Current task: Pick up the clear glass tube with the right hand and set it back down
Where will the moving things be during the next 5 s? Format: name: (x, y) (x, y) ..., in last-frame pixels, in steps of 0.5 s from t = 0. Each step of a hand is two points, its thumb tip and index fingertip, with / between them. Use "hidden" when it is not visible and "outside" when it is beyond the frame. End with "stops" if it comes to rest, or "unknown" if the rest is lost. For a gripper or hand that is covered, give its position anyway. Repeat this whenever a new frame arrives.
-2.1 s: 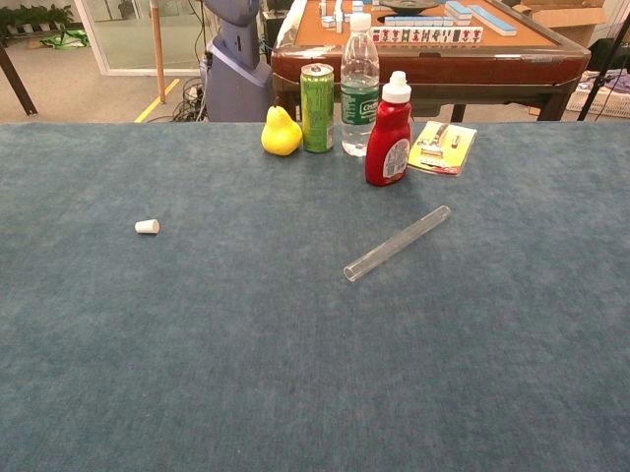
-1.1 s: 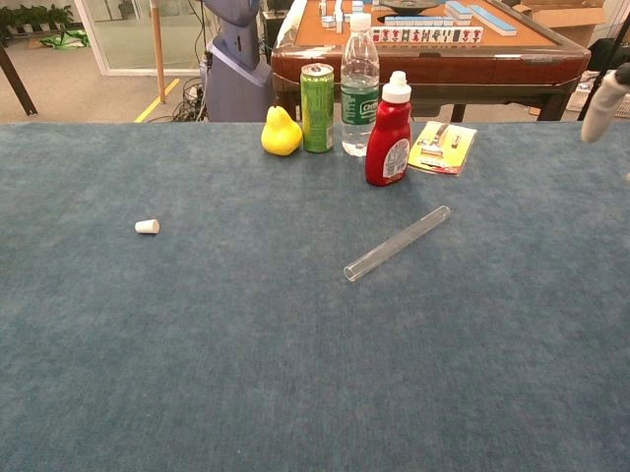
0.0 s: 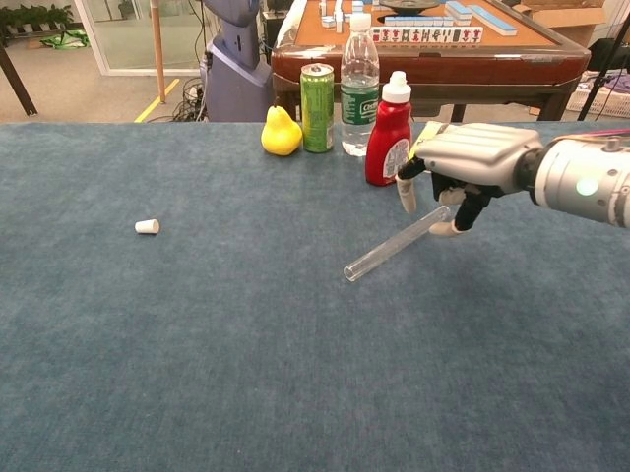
clear glass test tube: (397, 244) (397, 244) (399, 244) (399, 244) (398, 244) (395, 243) (405, 219) (458, 153) (524, 97) (564, 100) (560, 115)
left robot hand: outside outside outside outside outside outside outside outside (77, 172)/(118, 133) (150, 212)/(190, 189) (145, 234)/(184, 210)
right robot hand: (431, 229)/(411, 211) (408, 248)/(390, 233) (408, 253)/(392, 237) (403, 253)/(386, 238) (398, 252)/(385, 239) (396, 250)/(386, 240) (408, 225)/(397, 212) (463, 160)/(451, 143) (531, 106)/(518, 86) (570, 108)/(557, 88) (567, 123)/(553, 102)

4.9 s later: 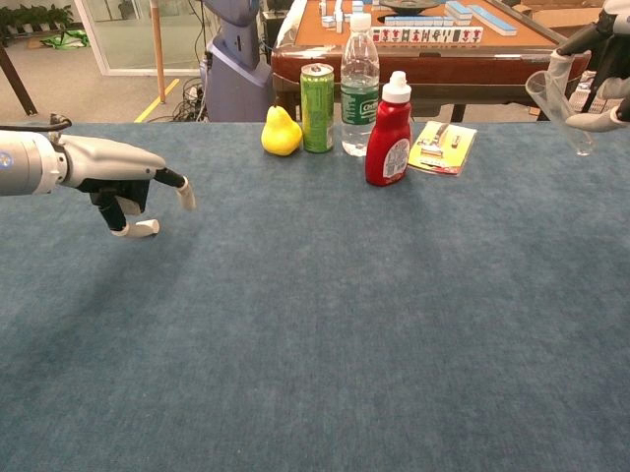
clear glass test tube: (561, 113) (558, 122) (555, 121) (562, 118) (570, 123) (573, 128) (576, 131) (576, 133) (576, 136) (577, 137) (570, 137)
small white stopper: (148, 227) (147, 227) (130, 225) (127, 225) (128, 225) (128, 225) (128, 225) (127, 225) (127, 225) (126, 225) (131, 207)
left robot hand: (151, 231)/(191, 206) (121, 246)/(159, 225) (94, 238)/(132, 217) (96, 232)/(133, 213) (127, 218)/(148, 204) (128, 221)/(141, 204) (126, 227)/(134, 210) (125, 231)/(132, 217) (124, 229)/(131, 216) (123, 228)/(130, 216) (128, 210)/(133, 200)
right robot hand: (568, 121)/(554, 100) (564, 130)/(550, 108) (562, 129)/(547, 107) (569, 126)/(555, 105) (577, 131)/(563, 109) (580, 136)/(567, 113) (583, 138)/(569, 117) (583, 141)/(570, 119) (582, 143)/(569, 121) (583, 144)/(570, 123) (578, 144)/(563, 122)

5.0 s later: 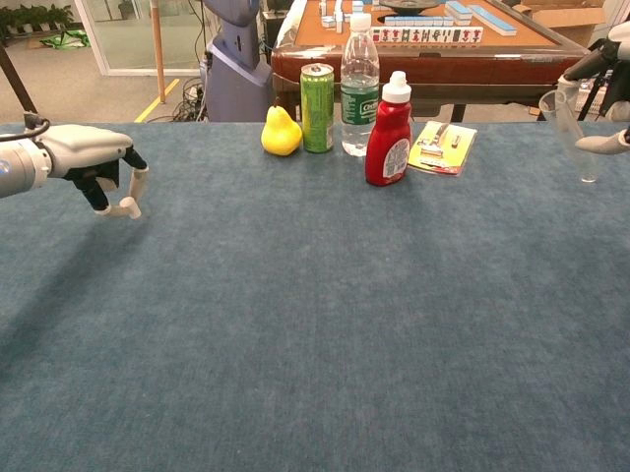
clear glass test tube: (570, 137) (484, 133) (394, 130) (344, 124) (312, 120) (295, 120) (288, 122) (286, 124) (286, 130) (300, 132) (347, 147)
small white stopper: (131, 207) (128, 106) (148, 3) (196, 16) (225, 25) (241, 32) (251, 45) (251, 56) (249, 67) (251, 82) (281, 136)
left robot hand: (128, 210)/(133, 200) (123, 111)/(129, 93) (139, 5)/(146, 0) (189, 20)/(196, 2) (219, 31)/(225, 9) (235, 38)/(242, 18) (245, 50)/(253, 33) (245, 61)/(254, 43) (243, 73)/(252, 55) (229, 82)/(240, 38) (185, 91)/(212, 7)
right robot hand: (578, 144)/(563, 122) (490, 139)/(479, 120) (398, 135)/(392, 118) (346, 128)/(343, 114) (313, 124)/(311, 112) (296, 125)/(294, 114) (290, 126)/(287, 113) (287, 127)/(284, 115) (285, 127)/(283, 116) (296, 126)/(291, 113) (337, 146)/(331, 135)

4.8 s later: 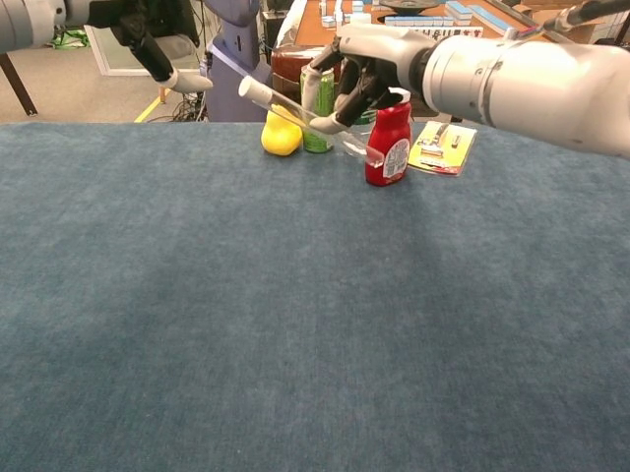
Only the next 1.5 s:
clear glass test tube: (320, 129) (389, 173) (387, 216) (386, 250)
small white stopper: (256, 91) (318, 203) (314, 232) (310, 255)
left robot hand: (210, 85)/(224, 0) (149, 101)/(193, 17) (120, 105)/(160, 21) (96, 107)/(134, 25)
right robot hand: (312, 123)/(307, 110) (375, 180)/(366, 171) (363, 175)/(357, 168) (353, 171)/(350, 166)

